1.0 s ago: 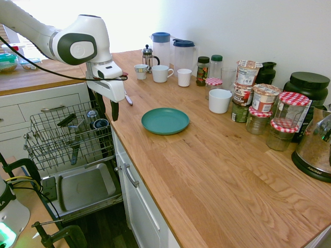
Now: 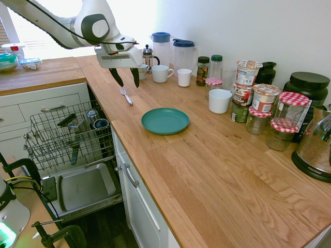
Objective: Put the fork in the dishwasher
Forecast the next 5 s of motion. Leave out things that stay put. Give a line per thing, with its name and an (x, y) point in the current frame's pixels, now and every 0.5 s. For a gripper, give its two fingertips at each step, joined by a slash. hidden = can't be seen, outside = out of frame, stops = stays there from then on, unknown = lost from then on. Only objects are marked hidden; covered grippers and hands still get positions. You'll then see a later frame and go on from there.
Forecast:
silver fork with white handle: (127, 97) (127, 97) (127, 97) (127, 97) (127, 97) (127, 97) (127, 97) (127, 97) (128, 95) (127, 87) (121, 76)
gripper: (137, 86)/(123, 86) (138, 80)/(122, 80) (134, 82)/(118, 83) (132, 87)/(116, 89) (132, 92)/(117, 95) (135, 94)/(119, 97) (135, 95)/(120, 98) (133, 96)/(122, 97) (133, 96)/(125, 97) (131, 87)/(130, 87) (120, 74)/(119, 73)

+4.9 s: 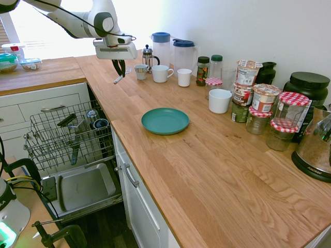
silver fork with white handle: (123, 76) (117, 76) (101, 80) (71, 93) (62, 107) (63, 114) (61, 125) (61, 137) (66, 145) (66, 150) (66, 151)
gripper: (123, 76)/(123, 76) (116, 74)/(116, 74) (104, 79)/(103, 79) (73, 90)/(72, 90) (61, 106)/(61, 106) (63, 112)/(63, 112) (59, 124)/(59, 123) (61, 136)/(61, 135) (66, 142)/(66, 141) (66, 142)/(66, 141) (67, 140)/(66, 136)

